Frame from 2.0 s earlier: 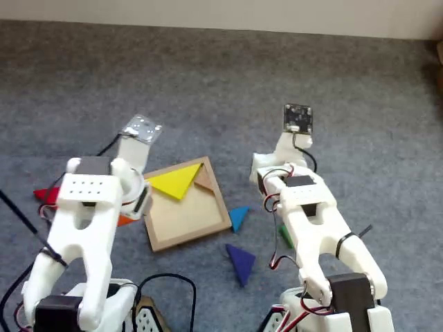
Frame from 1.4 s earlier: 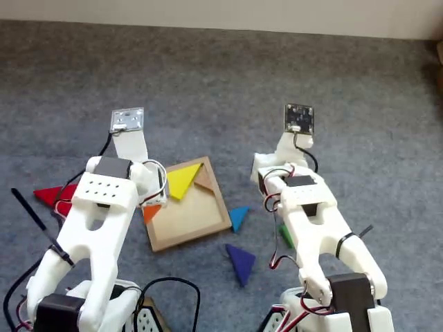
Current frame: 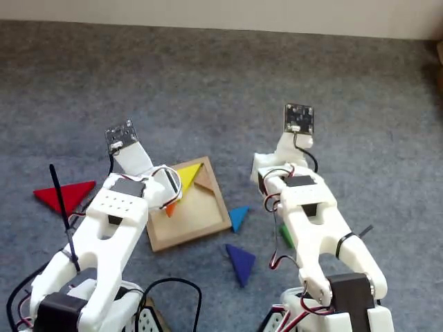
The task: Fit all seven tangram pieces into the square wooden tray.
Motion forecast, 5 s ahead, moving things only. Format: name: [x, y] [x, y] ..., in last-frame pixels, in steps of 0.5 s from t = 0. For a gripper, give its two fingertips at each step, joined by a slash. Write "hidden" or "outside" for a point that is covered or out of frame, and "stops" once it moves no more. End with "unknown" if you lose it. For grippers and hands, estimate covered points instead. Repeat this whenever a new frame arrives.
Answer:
orange parallelogram piece: [171, 196] [174, 181] [174, 181] hidden hidden hidden hidden hidden hidden hidden hidden
left gripper: [162, 197]/[178, 191] [163, 187]/[202, 165] [119, 187]/[144, 173] [103, 190]/[125, 178] [88, 194]/[107, 183] [72, 197]/[88, 188] stops
right gripper: [263, 185]/[276, 185] [263, 185]/[276, 185] [251, 189]/[264, 188] [222, 190]/[239, 186] [194, 190]/[215, 184] [166, 191]/[190, 183] [166, 191]/[187, 183] [165, 190]/[184, 184] [163, 188]/[181, 183] [161, 187]/[179, 181] [182, 214]/[200, 208]

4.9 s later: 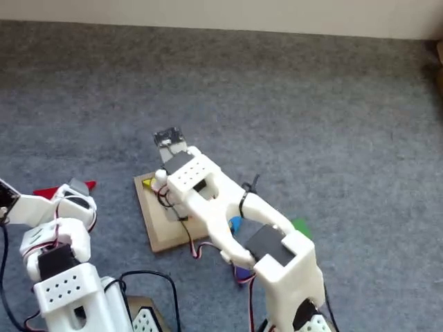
large red triangle piece: [65, 196] [65, 196] [65, 196] [65, 196] [65, 196] [65, 196] [65, 196] [54, 197] [49, 209] stops
left gripper: [73, 197]/[89, 189] [73, 197]/[89, 189] [73, 197]/[89, 189] [72, 201]/[89, 194] [29, 207]/[51, 206] [43, 206]/[67, 220] [43, 206]/[71, 222] [45, 199]/[70, 213] [41, 197]/[63, 210] [15, 194]/[35, 207] [15, 217]/[37, 230]
right gripper: [181, 214]/[199, 209] [184, 210]/[203, 204] [187, 210]/[207, 204] [201, 203]/[219, 199] [252, 199]/[268, 199] [269, 205]/[283, 207] stops

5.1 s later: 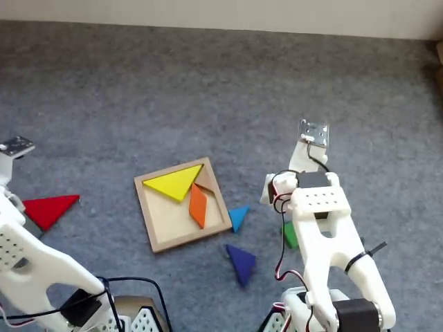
large red triangle piece: [49, 209] [60, 196] [66, 184] stops
left gripper: [17, 223]/[39, 237] [39, 216]/[61, 228] [71, 192]/[96, 205] [58, 186]/[85, 202] [48, 187]/[75, 205] [52, 186]/[78, 206] [50, 187]/[76, 207] [50, 186]/[76, 206] [48, 184]/[73, 201] [45, 187]/[70, 204] [45, 189]/[70, 206]

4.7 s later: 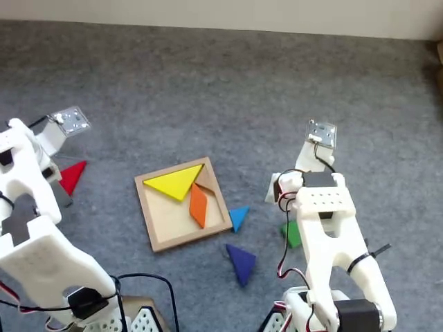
large red triangle piece: [64, 181] [64, 182] [64, 182] [79, 183] [91, 182] [91, 182] [103, 177] [123, 168] [132, 164] [142, 160] [169, 151]
left gripper: [44, 188]/[69, 205] [45, 190]/[70, 206] [45, 192]/[70, 207] [52, 197]/[75, 208] [62, 185]/[84, 195] [56, 174]/[79, 185] [81, 169]/[101, 179] [134, 162]/[151, 170] [121, 157]/[135, 162] [116, 159]/[129, 162] [166, 157]/[179, 163]

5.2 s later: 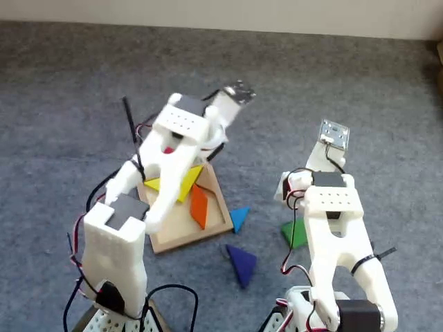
large red triangle piece: [183, 147] hidden hidden hidden [221, 141] [221, 141] [221, 141] [221, 141] [221, 141] [221, 141] [226, 140]
left gripper: [192, 155]/[205, 163] [202, 153]/[215, 160] [212, 152]/[225, 158] [222, 150]/[235, 156] [137, 127]/[152, 128] [104, 179]/[119, 178] [89, 202]/[103, 200] [86, 207]/[100, 204] stops
right gripper: [284, 201]/[299, 205] [286, 200]/[301, 205] [288, 200]/[303, 205] [290, 200]/[305, 205] [289, 187]/[305, 192] [244, 157]/[263, 158] [217, 143]/[242, 143] [206, 141]/[236, 141] [207, 143]/[237, 143] [208, 143]/[236, 145] [214, 141]/[239, 144]

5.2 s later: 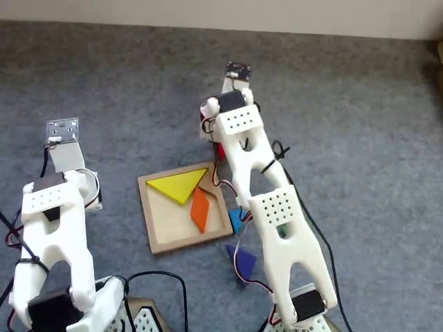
large red triangle piece: [229, 139] [229, 139] [229, 138] [228, 137] [228, 137] [228, 137] [228, 136] hidden hidden hidden [214, 126]
right gripper: [217, 140]/[241, 144] [215, 134]/[241, 135] [215, 138]/[240, 137] [215, 141]/[239, 139] [215, 142]/[239, 140] [215, 141]/[239, 139] [213, 140]/[236, 138] [215, 143]/[234, 139] [213, 147]/[231, 141] [208, 142]/[226, 137] [205, 137]/[223, 131]

